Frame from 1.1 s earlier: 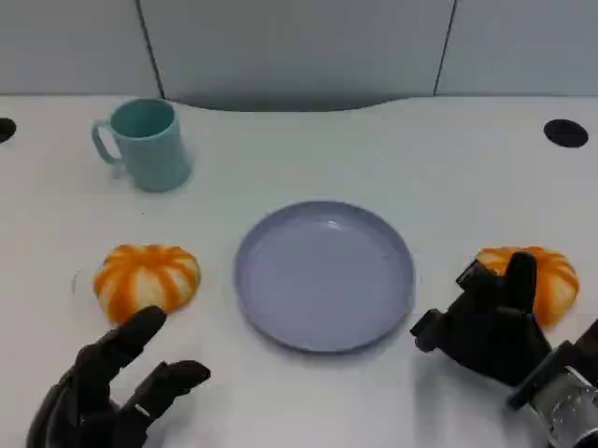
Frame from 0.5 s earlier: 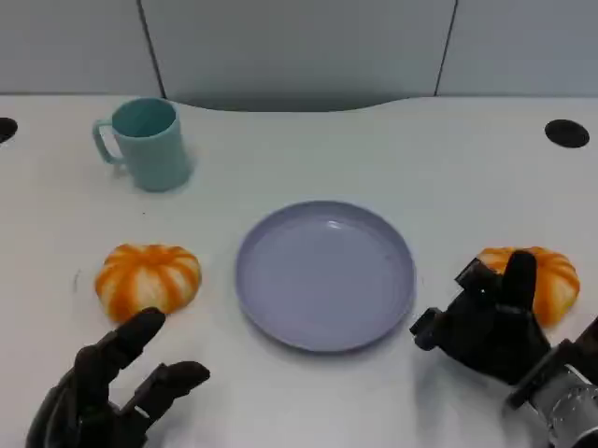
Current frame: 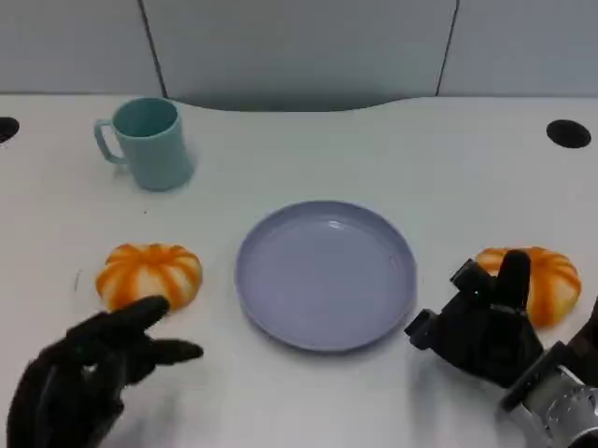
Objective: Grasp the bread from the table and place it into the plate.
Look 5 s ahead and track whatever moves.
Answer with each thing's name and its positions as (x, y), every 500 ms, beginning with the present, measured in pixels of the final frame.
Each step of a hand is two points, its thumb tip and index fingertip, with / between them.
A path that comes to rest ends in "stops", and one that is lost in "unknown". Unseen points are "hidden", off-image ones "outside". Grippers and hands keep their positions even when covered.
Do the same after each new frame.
orange striped bread roll: (148, 283) (148, 283) (148, 283) (148, 283) (160, 266) (192, 226) (224, 185) (266, 176) (327, 225) (362, 285) (359, 284)
left black robot hand: (200, 352)/(165, 303) (175, 295)/(154, 202) (175, 272)/(153, 164) (200, 289)/(160, 201) (210, 274)/(176, 196) (234, 234)/(219, 173) (258, 194)/(261, 149) (293, 184)/(310, 151) (337, 219)/(356, 173) (308, 217)/(308, 131) (246, 223)/(210, 172)
right black robot hand: (412, 333)/(463, 271) (406, 335)/(458, 272) (402, 339)/(454, 276) (404, 345)/(456, 283) (405, 346)/(457, 283) (403, 339)/(456, 277) (401, 333)/(455, 271) (401, 331)/(455, 269) (399, 333)/(454, 270) (398, 329)/(452, 265) (398, 322)/(453, 258)

